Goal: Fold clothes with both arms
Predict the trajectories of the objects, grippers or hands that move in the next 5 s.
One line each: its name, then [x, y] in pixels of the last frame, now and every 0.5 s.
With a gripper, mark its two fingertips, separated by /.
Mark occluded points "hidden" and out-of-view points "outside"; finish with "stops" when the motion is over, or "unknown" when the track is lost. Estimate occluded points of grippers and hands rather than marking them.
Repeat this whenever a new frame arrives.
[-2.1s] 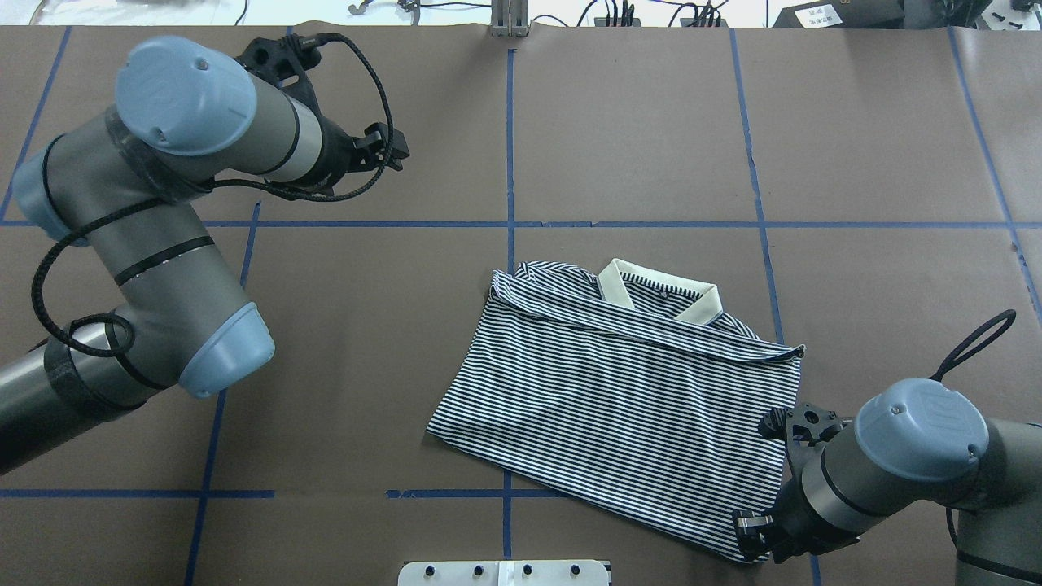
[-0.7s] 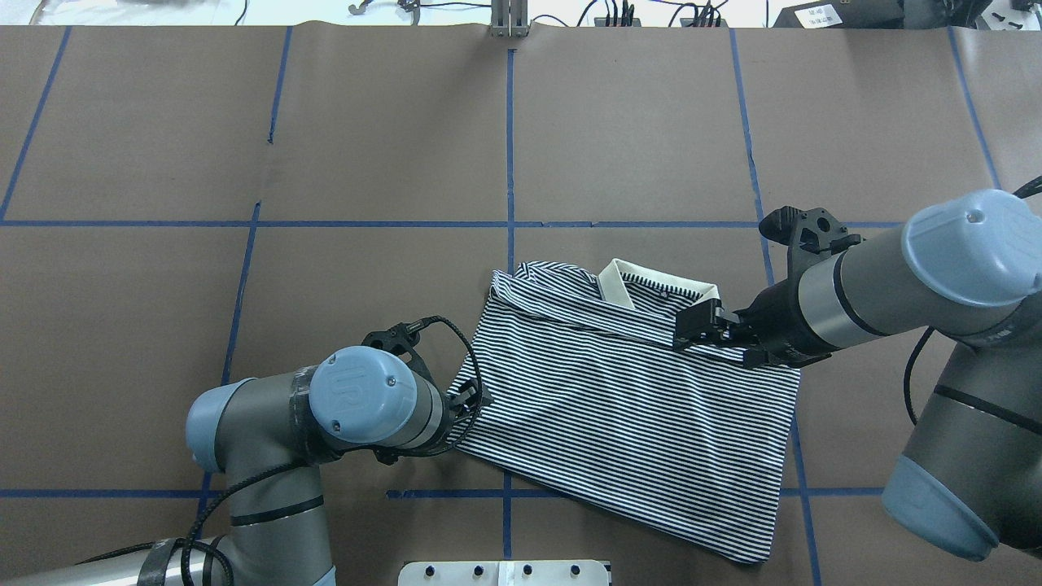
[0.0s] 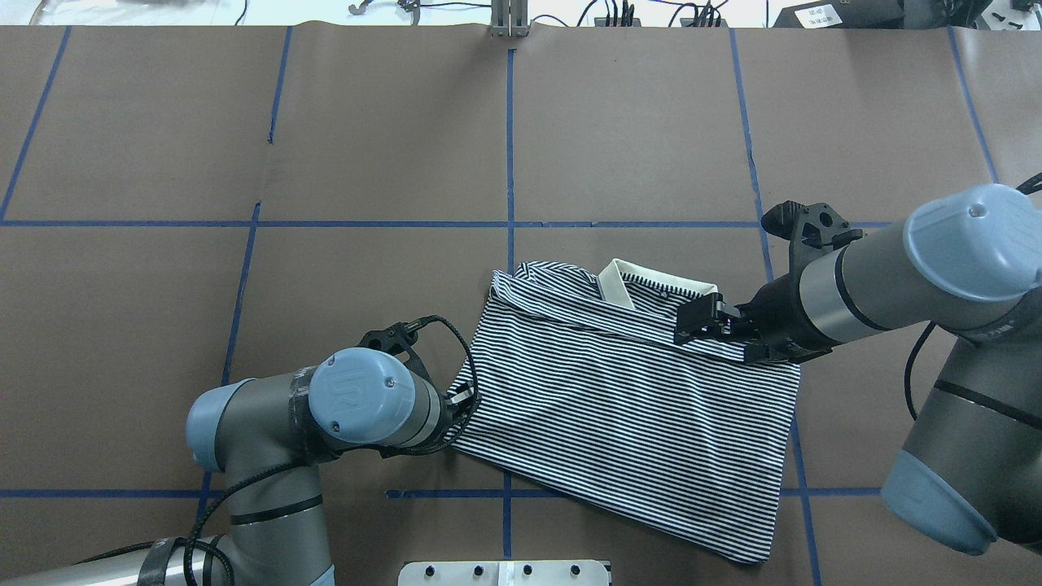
striped shirt with cream collar: [627, 396] [625, 394] [609, 384] [553, 358] [519, 322] [503, 287] [497, 275] stops
robot's left gripper: [430, 434]/[465, 414] [449, 418]/[451, 417] [423, 348]/[424, 347] [382, 272]/[383, 271] [399, 185]/[400, 184] [430, 134]/[432, 134] [422, 118]/[429, 116] [383, 91]/[429, 75] [352, 127]/[406, 112] [316, 148]/[374, 136] [313, 151]/[371, 139]
robot's right gripper: [677, 338]/[741, 355] [680, 332]/[744, 350] [691, 314]/[754, 334] [694, 307]/[757, 328] [695, 306]/[758, 327] [696, 304]/[759, 324] [696, 299]/[759, 319] [687, 298]/[749, 317] [622, 314]/[686, 325] [550, 347]/[614, 351] [550, 373]/[611, 361]

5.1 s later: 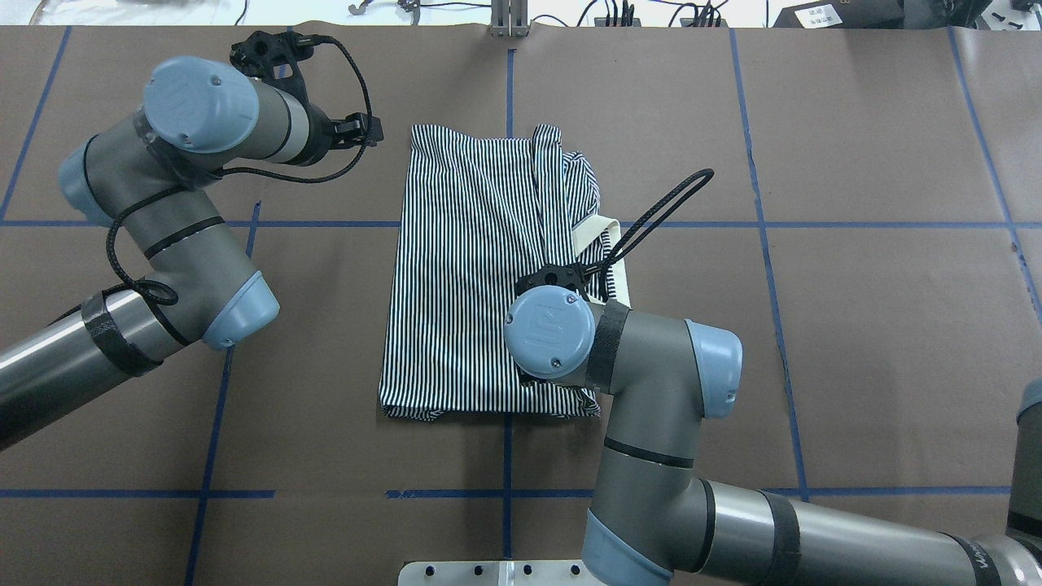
robot's right gripper: [552, 375]/[612, 361] [560, 383]/[618, 365] [568, 382]/[626, 362] [586, 369]/[642, 349] [636, 347]/[692, 324] [603, 324]/[662, 301] [564, 318]/[620, 295] [565, 327]/[619, 304] [569, 329]/[623, 306] [577, 324]/[631, 301] [593, 301]/[648, 278]

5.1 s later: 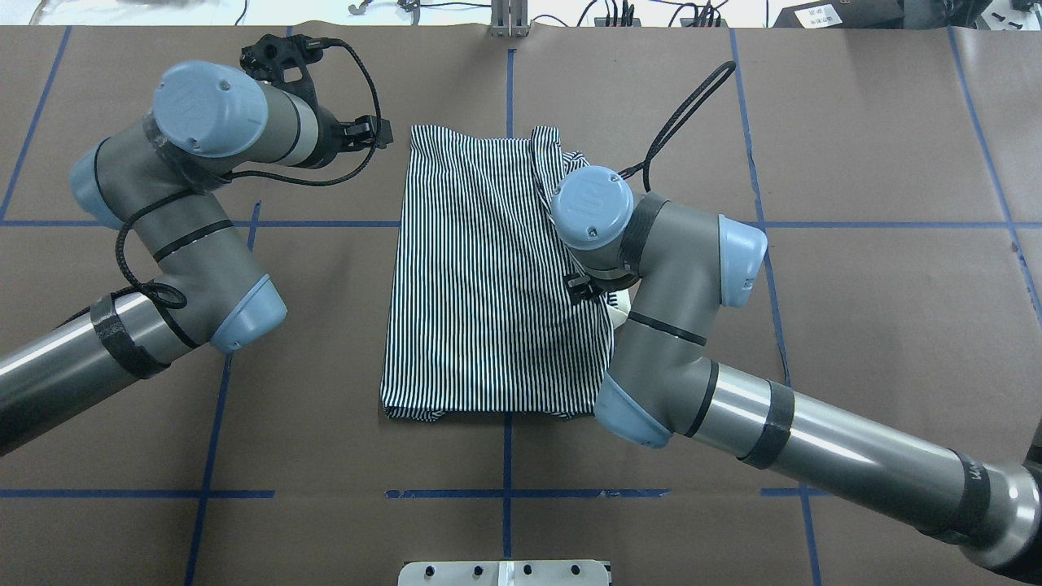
robot's left gripper: [323, 153]/[381, 142] [325, 153]/[382, 141] [321, 155]/[379, 143] [319, 155]/[377, 144] [318, 155]/[376, 143] [319, 155]/[377, 144] [322, 153]/[381, 141] [323, 156]/[381, 144] [335, 186]/[392, 170] [360, 246]/[417, 221] [390, 364]/[444, 330]
robot's right gripper: [601, 296]/[656, 274] [635, 264]/[691, 240] [573, 223]/[630, 200] [530, 224]/[583, 203] [547, 242]/[598, 221] [569, 237]/[620, 213] [646, 182]/[698, 154] [620, 138]/[675, 112] [601, 152]/[661, 137] [631, 193]/[694, 188] [616, 208]/[681, 209]

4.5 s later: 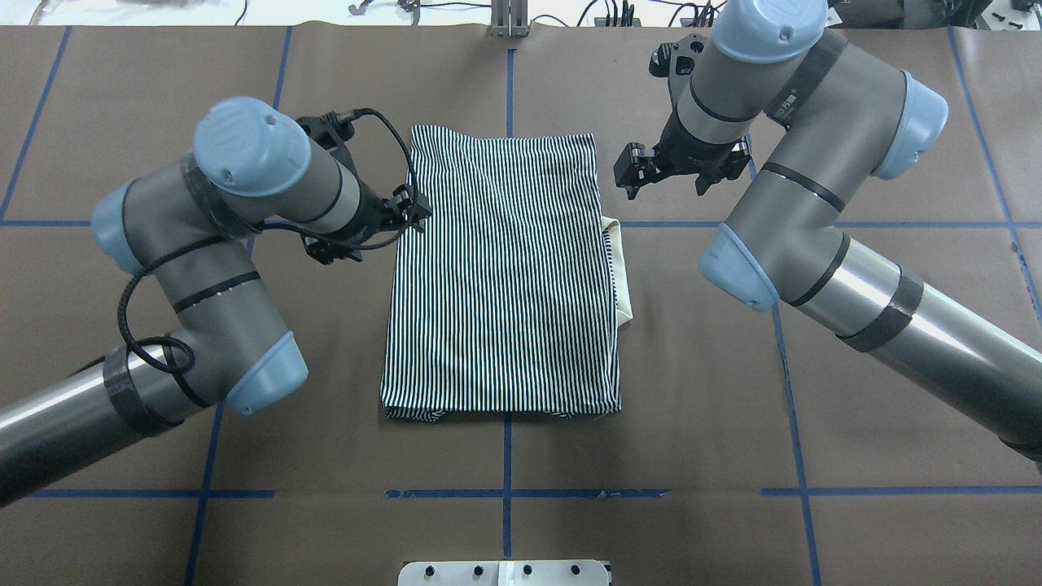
robot's left gripper: [363, 252]/[419, 227] [389, 370]/[443, 336] [367, 412]/[421, 376] [364, 414]/[417, 378] [366, 417]/[420, 382] [364, 415]/[417, 380] [373, 410]/[412, 384] [390, 402]/[405, 392] [401, 396]/[402, 395] [400, 393]/[401, 392] [398, 388]/[399, 387]
robot's right gripper: [631, 194]/[693, 190] [616, 208]/[681, 209] [613, 217]/[679, 218] [614, 218]/[679, 219] [613, 217]/[678, 217] [613, 216]/[679, 216] [615, 213]/[680, 214] [616, 213]/[681, 214] [616, 213]/[682, 214] [601, 227]/[667, 238] [557, 284]/[615, 318]

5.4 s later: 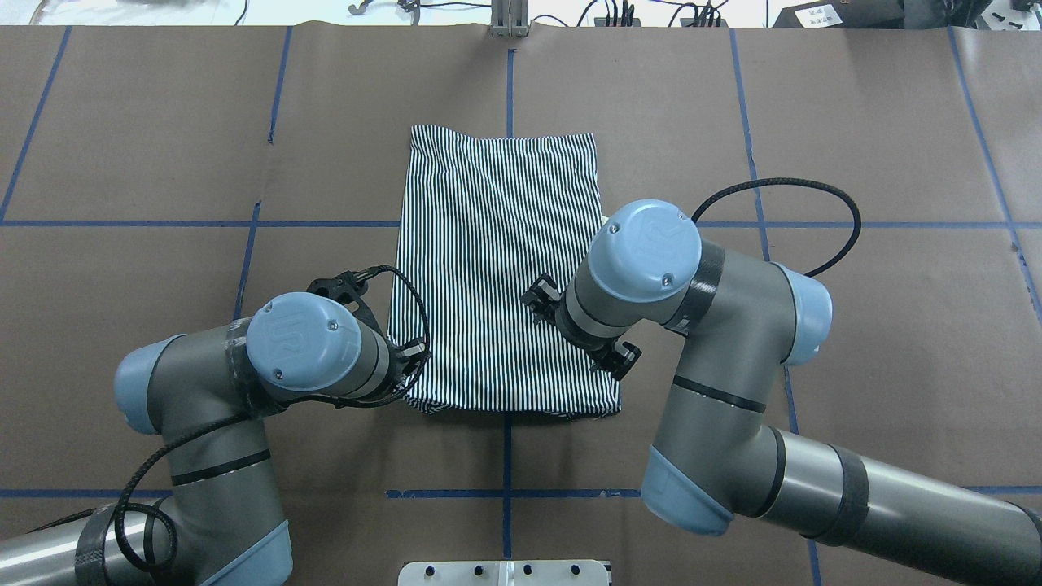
striped shirt with cream collar: [505, 275] [505, 275] [505, 275] [505, 275] [505, 276] [505, 277] [505, 278] [505, 280] [502, 292] [496, 318] [491, 333]
robot's left gripper: [398, 379]/[399, 379] [396, 377]/[397, 376] [397, 377]/[398, 377] [397, 377]/[398, 377] [396, 377]/[398, 377] [396, 377]/[397, 377] [396, 377]/[397, 376] [396, 378]/[397, 377] [406, 393]/[407, 392] [418, 461]/[419, 461] [397, 473]/[399, 473]
robot's right gripper: [541, 320]/[593, 362] [537, 352]/[586, 395] [539, 370]/[586, 412] [545, 376]/[591, 417] [547, 381]/[591, 420] [550, 386]/[585, 416] [550, 388]/[577, 411] [559, 396]/[563, 399] [556, 396]/[559, 399] [543, 419]/[547, 423] [550, 439]/[554, 442]

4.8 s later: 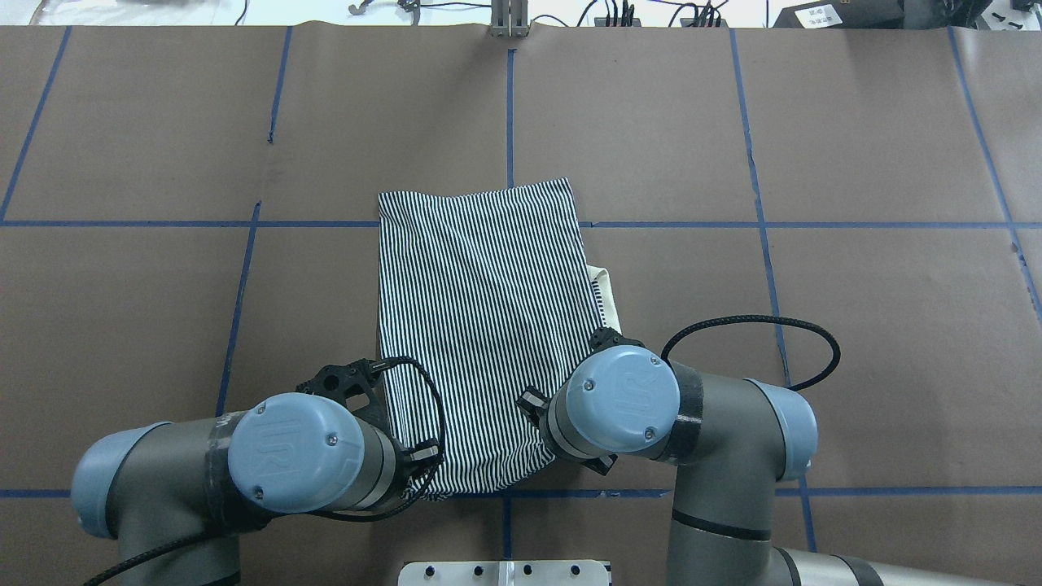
striped shirt with cream collar: [492, 337] [489, 326] [488, 310] [487, 291] [487, 272] [487, 253] stops
robot's left gripper: [405, 476]/[406, 476] [391, 445]/[393, 445] [395, 385]/[396, 384] [395, 351]/[396, 350] [382, 243]/[384, 242] [329, 194]/[360, 178] [302, 175]/[355, 149] [361, 216]/[410, 178] [425, 278]/[472, 239] [437, 259]/[483, 224] [409, 174]/[455, 144]
robot's right gripper: [550, 436]/[554, 439] [539, 420]/[543, 423] [539, 351]/[543, 354] [526, 307]/[530, 309] [513, 204]/[517, 206] [522, 129]/[556, 147] [523, 107]/[574, 134] [584, 66]/[638, 87] [646, 53]/[701, 71] stops

